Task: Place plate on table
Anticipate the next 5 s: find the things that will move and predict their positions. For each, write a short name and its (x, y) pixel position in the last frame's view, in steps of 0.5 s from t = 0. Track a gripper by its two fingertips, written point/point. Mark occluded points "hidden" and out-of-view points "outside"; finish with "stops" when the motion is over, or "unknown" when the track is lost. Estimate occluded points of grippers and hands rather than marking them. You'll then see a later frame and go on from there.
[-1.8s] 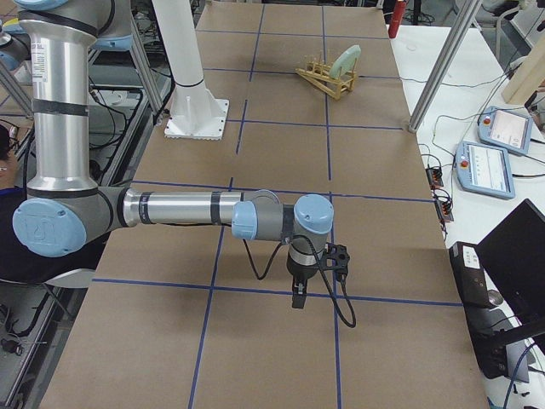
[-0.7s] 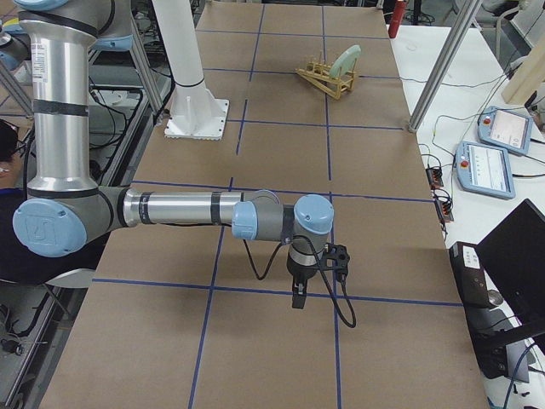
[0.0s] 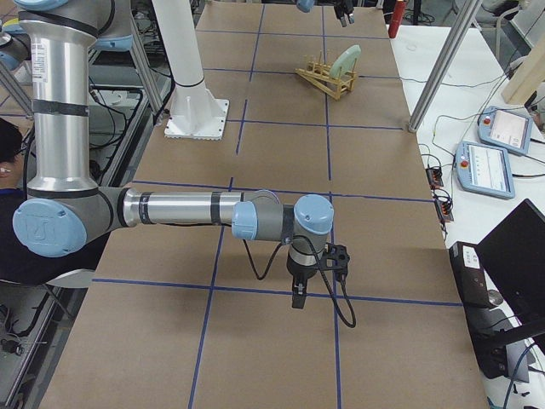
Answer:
pale green plate: (345, 62) (345, 62) (345, 62) (345, 62) (345, 62) (346, 61) (347, 42) (349, 24) (337, 27) (317, 43) (301, 68)
right gripper: (344, 26)/(353, 22) (344, 37)/(354, 31) (343, 47)/(355, 40) (344, 52)/(354, 46) (346, 52)/(353, 48) (349, 49)/(353, 48) (351, 30)/(354, 28) (353, 10)/(355, 9) (341, 15)/(343, 14) (321, 35)/(324, 33) (300, 69)/(301, 66)

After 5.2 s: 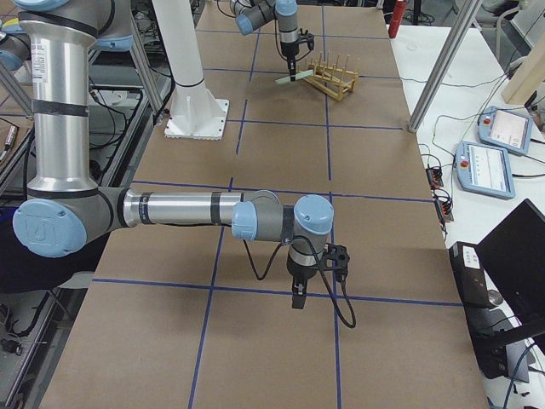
right gripper: (292, 81)/(293, 78) (288, 85)/(289, 82) (285, 88)/(285, 85) (288, 83)/(289, 79) (307, 59)/(307, 55) outside outside outside outside outside outside

